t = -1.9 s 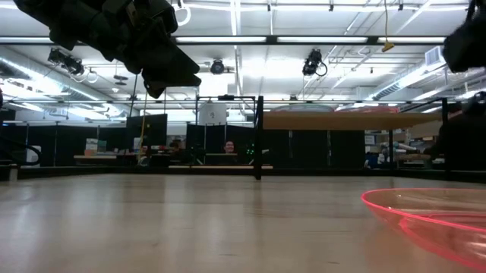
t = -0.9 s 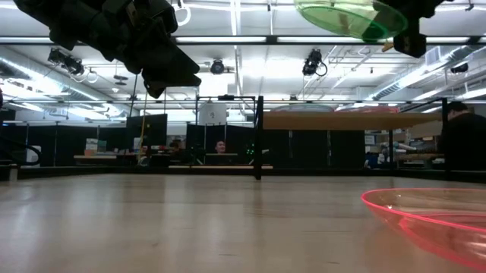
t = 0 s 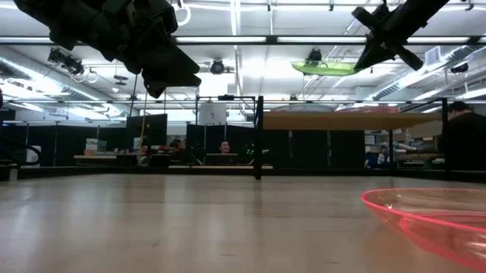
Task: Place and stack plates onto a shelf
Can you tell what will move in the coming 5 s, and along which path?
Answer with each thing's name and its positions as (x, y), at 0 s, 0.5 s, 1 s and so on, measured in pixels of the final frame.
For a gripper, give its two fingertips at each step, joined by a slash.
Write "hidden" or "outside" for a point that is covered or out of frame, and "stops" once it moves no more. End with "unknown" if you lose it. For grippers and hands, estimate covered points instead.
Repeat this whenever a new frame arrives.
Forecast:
translucent green plate: (325, 67) (345, 81) (363, 89) (364, 99) (363, 101) (364, 102) (366, 107) stops
robot's right gripper: (354, 71)/(355, 71) (384, 86)/(384, 86) (397, 87)/(398, 87) (395, 95)/(395, 95) (394, 97)/(395, 97) (395, 97)/(396, 97) (393, 96)/(398, 97) (390, 96)/(403, 98) (390, 95)/(404, 98) (378, 95)/(391, 100) (373, 83)/(385, 91)

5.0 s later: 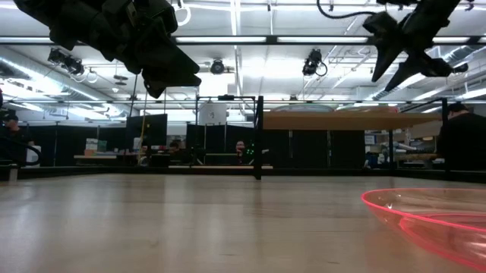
translucent orange-pink plate: (463, 226) (463, 226) (463, 226) (463, 226) (463, 226) (463, 226) (471, 229) (471, 229) (472, 230) (466, 229) (446, 226)
robot's right gripper: (373, 83)/(385, 91) (358, 44)/(365, 63) (400, 57)/(396, 85) (461, 144)/(447, 163) outside/(468, 197) outside/(469, 193) outside outside/(481, 202) outside/(483, 222) outside outside

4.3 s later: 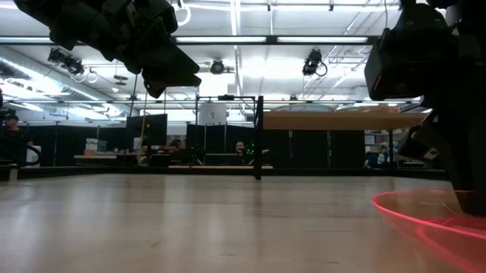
translucent orange-pink plate: (474, 231) (454, 227) (434, 224) (420, 207) (417, 170) (393, 97) (323, 8) (289, 3) (292, 49) (299, 74) (302, 83)
robot's left gripper: (201, 83)/(199, 71) (201, 83)/(199, 71) (203, 75)/(200, 62) (181, 19)/(175, 3) (133, 1)/outside (97, 9)/outside (110, 44)/(98, 33) (118, 59)/(106, 49) stops
robot's right gripper: outside outside (449, 196)/(449, 196) (402, 174)/(402, 174) (380, 139)/(380, 139) (356, 88)/(356, 88) (311, 24)/(311, 24) (289, 10)/(289, 10) (295, 44)/(295, 44) (306, 67)/(306, 67) (309, 73)/(309, 73)

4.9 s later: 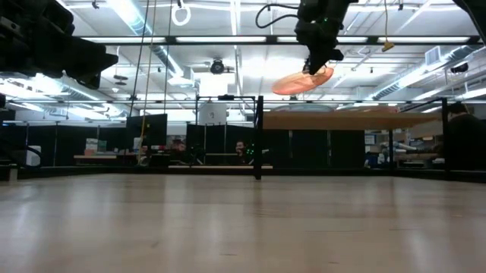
translucent orange-pink plate: (302, 81) (301, 89) (299, 96) (299, 103) (300, 108) stops
robot's right gripper: (311, 73)/(311, 73) (307, 73)/(307, 73) (306, 92)/(306, 92) (307, 93)/(308, 93) (307, 92)/(309, 94) (306, 91)/(310, 95) (313, 92)/(318, 96) (324, 65)/(324, 66) (341, 1)/(341, 2) outside outside

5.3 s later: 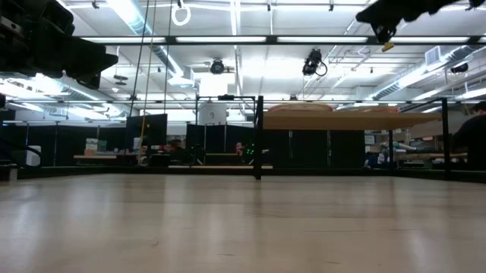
robot's right gripper: (357, 16)/(357, 17) (366, 56)/(366, 56) (373, 71)/(372, 72) (375, 69)/(375, 70) (377, 60)/(377, 60) (374, 73)/(374, 74) stops

